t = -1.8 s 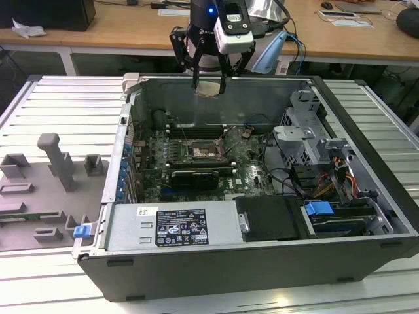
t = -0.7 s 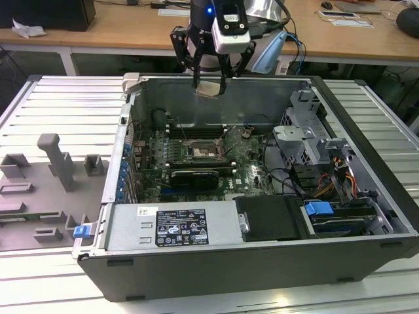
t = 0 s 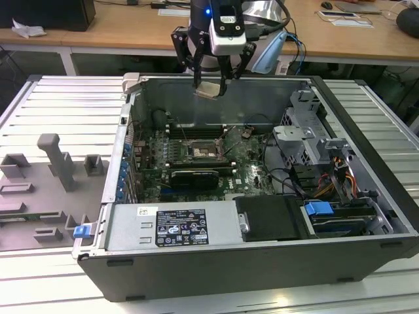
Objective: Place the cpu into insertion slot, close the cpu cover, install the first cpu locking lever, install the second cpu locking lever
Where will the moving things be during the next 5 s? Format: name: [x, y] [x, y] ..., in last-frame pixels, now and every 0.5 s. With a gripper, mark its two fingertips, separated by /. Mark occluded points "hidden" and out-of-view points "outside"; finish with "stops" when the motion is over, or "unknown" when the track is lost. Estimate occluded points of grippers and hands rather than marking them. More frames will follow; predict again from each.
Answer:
gripper: [221, 96]/[199, 90] [221, 97]/[200, 90] [221, 99]/[201, 91] [221, 100]/[202, 92] [221, 101]/[202, 92] [221, 102]/[202, 93] [221, 103]/[203, 94] stops

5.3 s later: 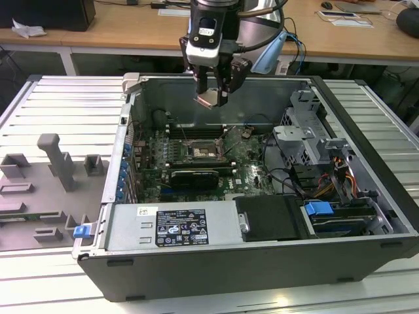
silver CPU chip: [209, 99] [209, 99] [209, 99] [209, 99] [209, 100] [209, 100] [209, 101] [209, 102] [209, 104] [208, 107] [208, 110]
gripper: [220, 106]/[204, 96] [220, 107]/[204, 97] [220, 107]/[204, 97] [220, 108]/[204, 97] [220, 108]/[204, 98] [220, 109]/[204, 98] [220, 109]/[204, 98] [219, 110]/[204, 99] [218, 112]/[204, 101] [218, 116]/[204, 104] [218, 118]/[204, 106]

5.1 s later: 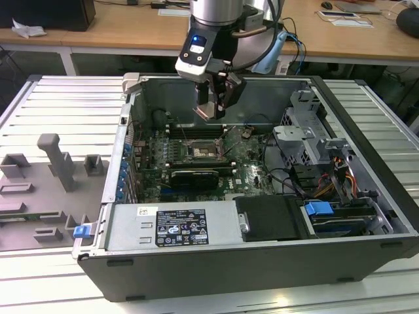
gripper: [218, 119]/[204, 107] [218, 120]/[204, 108] [218, 121]/[204, 109] [218, 122]/[204, 109] [218, 122]/[204, 110] [218, 122]/[204, 110] [217, 123]/[204, 111] [217, 125]/[205, 112] [216, 126]/[205, 114] stops

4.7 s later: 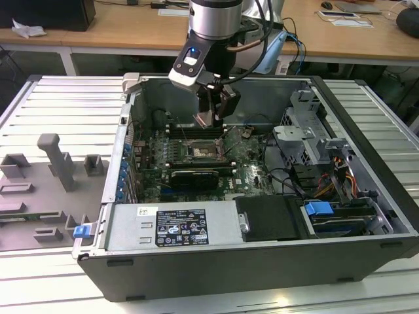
silver CPU chip: [208, 118] [208, 119] [208, 120] [208, 121] [208, 123] [208, 126] [208, 129] [208, 133] [208, 136] stops
gripper: [216, 128]/[205, 115] [216, 129]/[205, 116] [216, 129]/[206, 116] [216, 130]/[206, 117] [216, 132]/[206, 119] [215, 136]/[205, 123] [213, 140]/[206, 127] [212, 144]/[206, 130] [213, 146]/[207, 132] [212, 148]/[207, 134] [211, 149]/[208, 135]

